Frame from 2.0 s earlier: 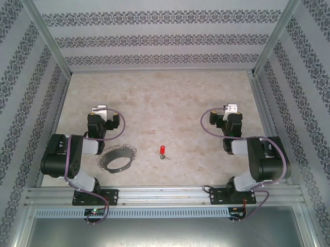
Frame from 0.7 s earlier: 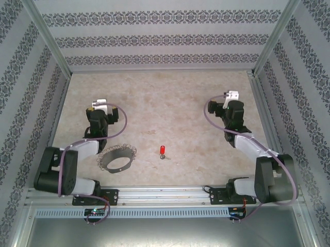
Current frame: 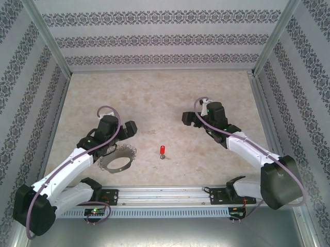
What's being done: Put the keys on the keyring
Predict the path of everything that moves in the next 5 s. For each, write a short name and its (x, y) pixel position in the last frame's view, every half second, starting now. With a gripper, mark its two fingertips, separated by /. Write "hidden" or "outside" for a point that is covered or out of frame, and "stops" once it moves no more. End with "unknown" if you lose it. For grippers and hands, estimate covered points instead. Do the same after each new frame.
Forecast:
grey metal plate with keyrings: (117, 158) (117, 158) (120, 155) (130, 148) stops
robot's left gripper: (116, 131)/(133, 126) (124, 152)/(141, 147) (129, 151)/(146, 146) (141, 140)/(158, 138) (131, 127)/(149, 126) (117, 136)/(134, 132) (115, 135)/(132, 130) (116, 136)/(132, 130) (117, 136)/(133, 131) stops
robot's right gripper: (185, 115)/(200, 115) (178, 123)/(194, 122) (182, 122)/(198, 121) (183, 124)/(199, 123) (165, 142)/(175, 138) (149, 146)/(151, 145) (145, 149)/(147, 149) (146, 144)/(151, 142) (146, 143)/(150, 142) (145, 145)/(149, 143) (145, 145)/(148, 143)

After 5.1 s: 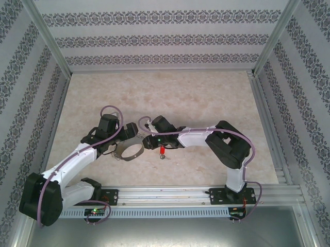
robot's left gripper: (119, 134)/(135, 128) (121, 134)/(136, 129) (121, 133)/(137, 128) (122, 134)/(137, 128) (126, 138)/(139, 133) (117, 138)/(133, 132) (113, 136)/(129, 130) stops
robot's right gripper: (144, 144)/(147, 143) (143, 144)/(146, 143) (142, 146)/(147, 144) (141, 144)/(145, 142) (144, 143)/(151, 139) (142, 149)/(148, 144) (138, 148)/(144, 144) (137, 149)/(143, 144) (137, 147)/(143, 142) (139, 147)/(145, 142) (142, 147)/(147, 142)

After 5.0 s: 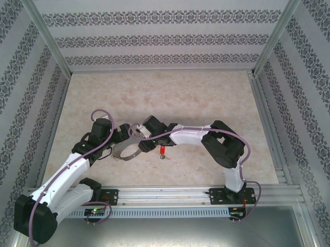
robot's left gripper: (112, 135)/(128, 129) (113, 135)/(128, 129) (115, 136)/(131, 130) (123, 142)/(137, 137) (121, 141)/(136, 136) (121, 140)/(136, 135) stops
robot's right gripper: (142, 147)/(147, 142) (141, 142)/(145, 138) (147, 137)/(153, 133) (141, 141)/(146, 139) (142, 146)/(147, 144) (140, 145)/(144, 143) (139, 145)/(143, 143) (142, 142)/(147, 140) (143, 141)/(147, 139) (140, 141)/(144, 139) (139, 142)/(143, 141)

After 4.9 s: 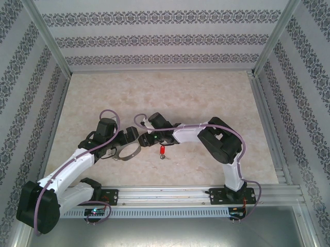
grey metal plate with keyrings: (127, 146) (126, 146) (128, 143) (130, 141) stops
robot's left gripper: (121, 139)/(136, 133) (122, 138)/(136, 133) (122, 137)/(137, 132) (128, 131)/(138, 128) (128, 132)/(139, 129) (128, 132)/(140, 129) (127, 132)/(139, 128) stops
robot's right gripper: (140, 142)/(144, 141) (141, 142)/(142, 142) (143, 137)/(143, 137) (143, 131)/(143, 131) (146, 135)/(149, 134) (148, 136)/(154, 133) (143, 139)/(148, 137) (141, 140)/(146, 137) (142, 139)/(147, 136) (143, 141)/(149, 138) (144, 141)/(149, 137)

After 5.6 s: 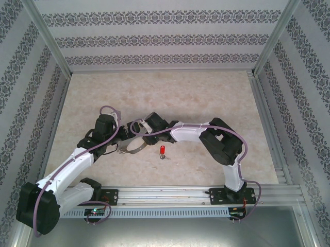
robot's left gripper: (125, 131)/(138, 127) (125, 131)/(138, 127) (125, 131)/(138, 127) (125, 131)/(138, 126) (125, 131)/(138, 126) (125, 131)/(138, 126) (125, 131)/(138, 126) (125, 131)/(138, 126) (139, 138)/(149, 139) (145, 140)/(152, 143) (148, 138)/(154, 141)
robot's right gripper: (146, 139)/(150, 135) (149, 137)/(149, 136) (145, 137)/(147, 135) (147, 141)/(152, 137) (147, 144)/(152, 140) (148, 142)/(152, 138) (149, 139)/(150, 138) (149, 138)/(150, 137) (158, 135)/(166, 132) (163, 134)/(173, 131) (164, 133)/(174, 131)

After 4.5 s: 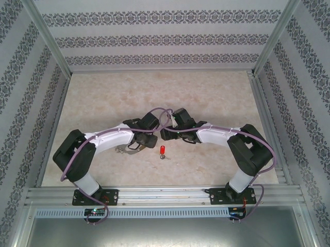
grey metal plate with keyrings: (133, 141) (133, 141) (133, 141) (133, 141) (133, 141) (133, 141) (133, 141) (133, 141) (133, 141) (137, 138) (144, 134)
robot's left gripper: (145, 140)/(152, 143) (148, 138)/(154, 141) (149, 139)/(153, 141) (148, 140)/(153, 142) (147, 139)/(152, 141) (147, 137)/(152, 140) (147, 137)/(152, 139) (146, 138)/(152, 141) (147, 137)/(150, 139) (147, 134)/(148, 134) (148, 121)/(148, 121)
robot's right gripper: (163, 134)/(173, 131) (164, 133)/(174, 131) (164, 133)/(174, 131) (164, 133)/(174, 131) (164, 133)/(174, 131) (164, 133)/(174, 131) (164, 132)/(175, 130) (164, 132)/(175, 130) (165, 131)/(176, 129) (166, 129)/(177, 127) (168, 121)/(177, 121)

